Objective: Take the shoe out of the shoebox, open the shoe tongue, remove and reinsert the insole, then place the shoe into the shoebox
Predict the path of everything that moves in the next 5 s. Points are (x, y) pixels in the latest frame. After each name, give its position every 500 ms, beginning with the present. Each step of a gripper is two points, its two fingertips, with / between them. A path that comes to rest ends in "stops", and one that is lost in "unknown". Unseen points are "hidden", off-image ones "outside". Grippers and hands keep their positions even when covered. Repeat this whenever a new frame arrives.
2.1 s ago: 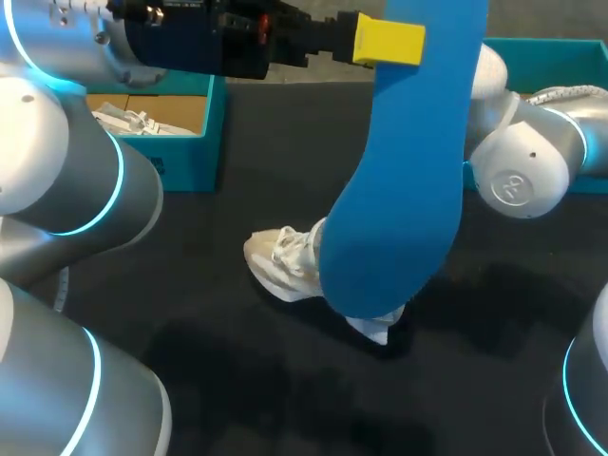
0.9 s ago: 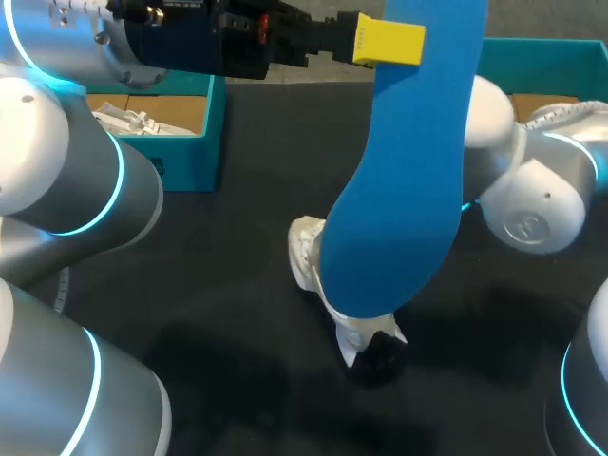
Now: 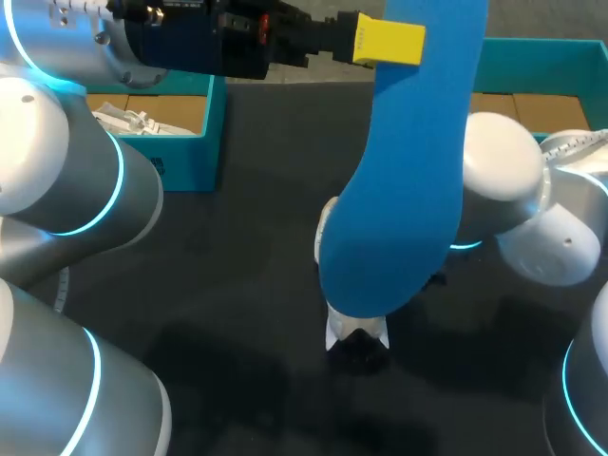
black and blue insole: (410, 141) (410, 141) (410, 141) (410, 141) (410, 141) (410, 141) (408, 133) (402, 113) (389, 89) (358, 51) (314, 31)
robot's left gripper: (424, 44)/(423, 43) (424, 44)/(423, 43) (424, 44)/(423, 43) (424, 44)/(423, 43) (424, 44)/(423, 43) (424, 44)/(423, 43) (424, 44)/(423, 43) (423, 41)/(422, 41) (389, 10)/(387, 12) outside (305, 6)/(304, 10)
robot's right gripper: (375, 298)/(377, 298) (372, 298)/(375, 298) (372, 301)/(382, 302) (354, 288)/(401, 294) (355, 273)/(404, 281) (379, 266)/(422, 279) (386, 268)/(424, 285) (400, 244)/(425, 273) (413, 240)/(427, 274) (410, 223)/(420, 262) (401, 201)/(407, 242)

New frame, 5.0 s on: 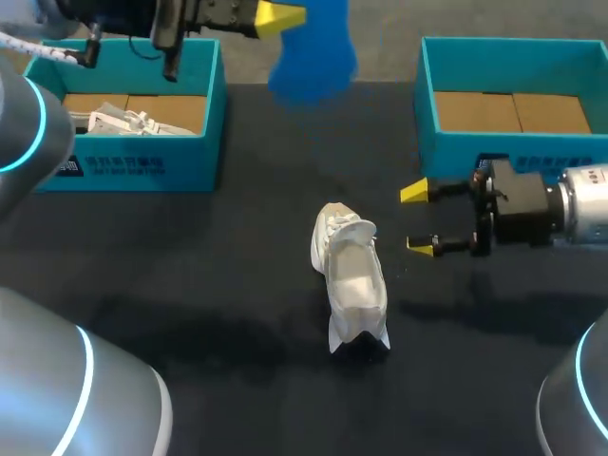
black and blue insole: (314, 31) (293, 46) (301, 57) (280, 76) (277, 77) (286, 85) (289, 140) (289, 174) (286, 181) (284, 193) (296, 183)
robot's left gripper: (305, 6)/(304, 10) (284, 1)/(283, 5) (306, 34)/(305, 38) (268, 71)/(268, 75) (261, 91)/(260, 94) (269, 101)/(269, 103) (278, 184)/(278, 185) (277, 208)/(277, 209) (277, 216)/(277, 217) (272, 236)/(272, 237) (284, 224)/(284, 224)

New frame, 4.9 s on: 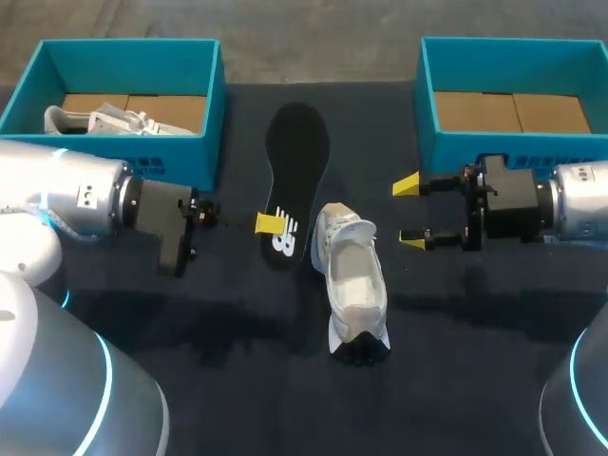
black and blue insole: (295, 184) (301, 181) (306, 183) (306, 184) (306, 184) (306, 184) (306, 184) (306, 184) (304, 182) (309, 192) (316, 204)
robot's left gripper: (283, 226)/(283, 226) (292, 221)/(292, 221) (293, 220)/(293, 220) (293, 220)/(293, 220) (292, 220)/(292, 220) (293, 220)/(293, 220) (293, 220)/(293, 220) (293, 220)/(293, 220) (293, 220)/(293, 220) (291, 221)/(291, 220) (274, 216)/(271, 215)
robot's right gripper: (393, 193)/(399, 233) (393, 193)/(399, 233) (393, 193)/(399, 233) (393, 187)/(399, 228) (381, 152)/(387, 194) (349, 132)/(357, 171) (323, 128)/(331, 155) (315, 137)/(319, 152) (313, 147)/(313, 149) (312, 152)/(313, 154) (325, 169)/(325, 171)

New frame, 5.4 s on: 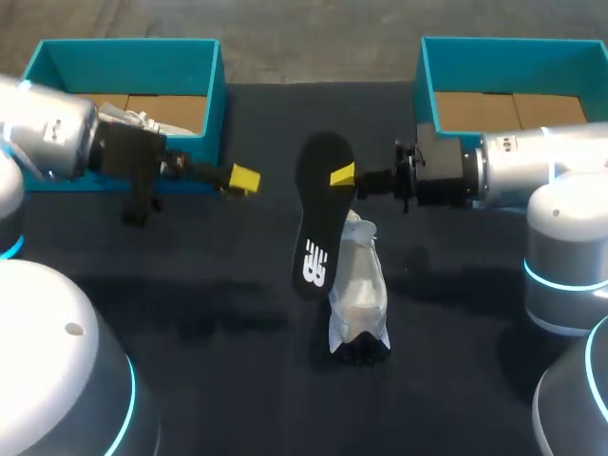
robot's left gripper: (256, 180)/(247, 185) (248, 121)/(224, 129) (273, 84)/(238, 88) (327, 96)/(284, 95) (341, 94)/(290, 91) (344, 100)/(287, 92) (340, 98)/(282, 91) (331, 73)/(274, 75) (316, 76)/(266, 89) (294, 91)/(262, 113) (267, 108)/(263, 140)

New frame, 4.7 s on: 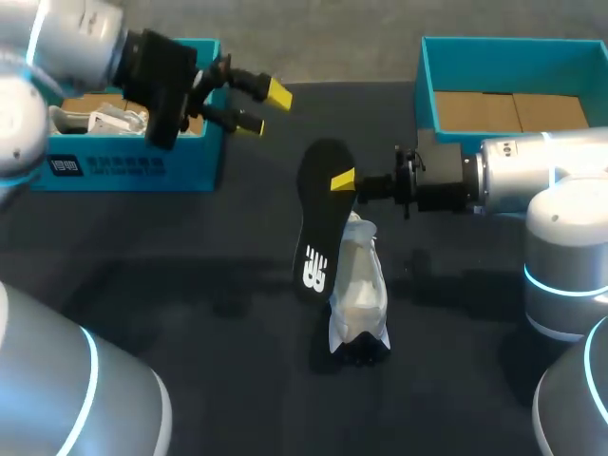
robot's left gripper: (287, 104)/(263, 128) (261, 128)/(267, 157) (233, 142)/(251, 172) (221, 155)/(230, 185) (246, 159)/(251, 189) (284, 169)/(286, 200) (305, 173)/(306, 193) (318, 178)/(318, 189) (321, 182)/(321, 184) (323, 181)/(323, 183) (314, 188)/(314, 190)
robot's right gripper: (331, 187)/(332, 188) (331, 187)/(332, 188) (331, 187)/(332, 188) (331, 187)/(332, 188) (331, 187)/(332, 188) (331, 187)/(332, 188) (331, 187)/(332, 188) (331, 187)/(332, 188) (331, 187)/(332, 188) (329, 180)/(334, 196) (348, 178)/(362, 218)

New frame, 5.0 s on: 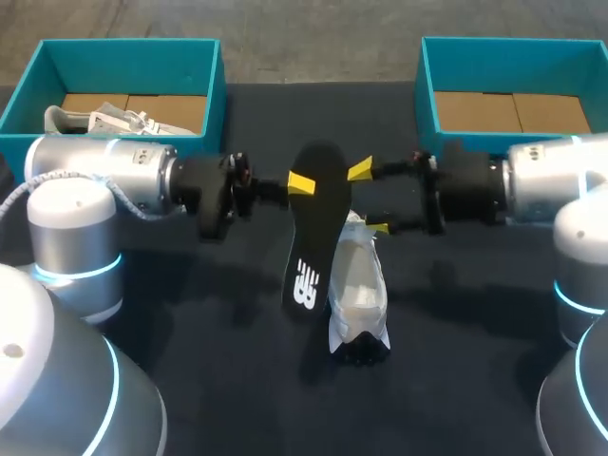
black and blue insole: (315, 230) (301, 262) (305, 307) (308, 344) (310, 348) (312, 346) (317, 337) (329, 327) (332, 325) (335, 322) (343, 320)
robot's left gripper: (314, 188)/(314, 190) (302, 217)/(302, 220) (305, 266)/(305, 269) (311, 295)/(310, 299) (310, 298)/(309, 302) (309, 306)/(309, 309) (321, 303)/(321, 307) (328, 295)/(328, 299) (331, 299)/(331, 303) (338, 298)/(337, 301) (347, 292)/(347, 295)
robot's right gripper: (348, 178)/(362, 218) (383, 209)/(399, 251) (403, 247)/(425, 290) (417, 295)/(440, 338) (418, 303)/(441, 346) (416, 305)/(438, 349) (402, 316)/(423, 360) (391, 313)/(410, 356) (385, 313)/(403, 356) stops

